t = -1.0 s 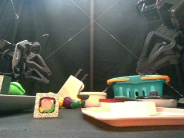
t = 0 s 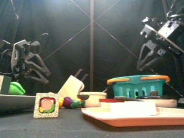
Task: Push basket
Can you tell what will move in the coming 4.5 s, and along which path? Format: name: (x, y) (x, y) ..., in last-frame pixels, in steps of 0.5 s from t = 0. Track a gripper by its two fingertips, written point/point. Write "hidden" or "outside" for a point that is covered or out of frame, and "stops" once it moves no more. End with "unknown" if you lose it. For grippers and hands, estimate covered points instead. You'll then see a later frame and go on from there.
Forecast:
cream pan with black lid: (154, 101) (154, 101) (154, 101) (146, 101) (141, 101) stops
right gripper: (138, 69)/(141, 70) (152, 83)/(155, 84) (166, 97)/(170, 99) (160, 98)/(164, 99) (156, 98)/(159, 99) (153, 96)/(156, 97) (150, 93)/(153, 94) (148, 89)/(151, 90) (145, 90)/(148, 91) (140, 93)/(143, 94)

